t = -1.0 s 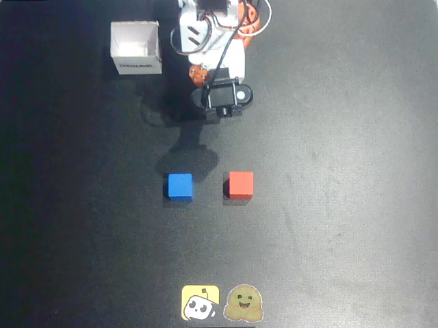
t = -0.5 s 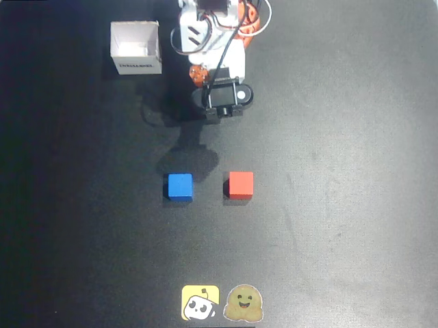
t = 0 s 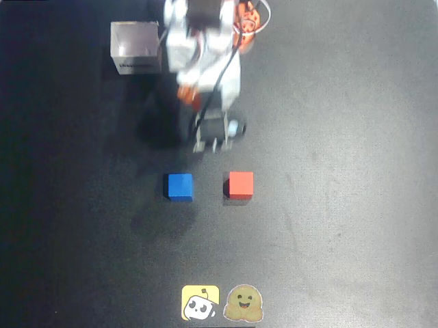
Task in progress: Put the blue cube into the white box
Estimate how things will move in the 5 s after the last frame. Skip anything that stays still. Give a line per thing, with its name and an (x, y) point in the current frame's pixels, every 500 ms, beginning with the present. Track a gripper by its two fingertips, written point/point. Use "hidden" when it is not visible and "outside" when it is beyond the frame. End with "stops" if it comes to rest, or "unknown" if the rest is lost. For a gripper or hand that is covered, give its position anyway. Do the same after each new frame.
blue cube: (180, 187) (180, 187) (180, 187) (180, 187) hidden hidden (112, 50) (124, 38) (130, 34) (134, 37) (138, 43)
gripper: (208, 131)/(208, 131) (177, 196)/(177, 196) (182, 202)/(187, 176) (190, 212)/(195, 186) (177, 212)/(181, 199) (125, 153)/(134, 141) (87, 81)/(99, 72) (108, 54)/(120, 47) (113, 55)/(125, 47) (114, 54)/(134, 41) (98, 65)/(99, 64)

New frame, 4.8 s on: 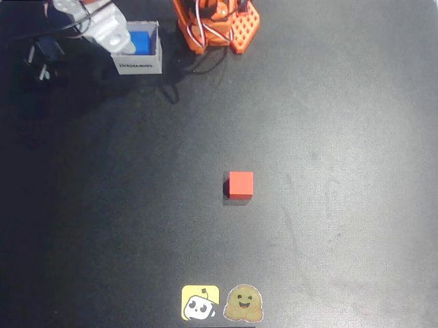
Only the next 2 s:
gripper: (115, 53)/(134, 40) (128, 154)/(128, 154) (211, 134)/(211, 134) (213, 140)/(213, 140) (216, 117)/(216, 117)

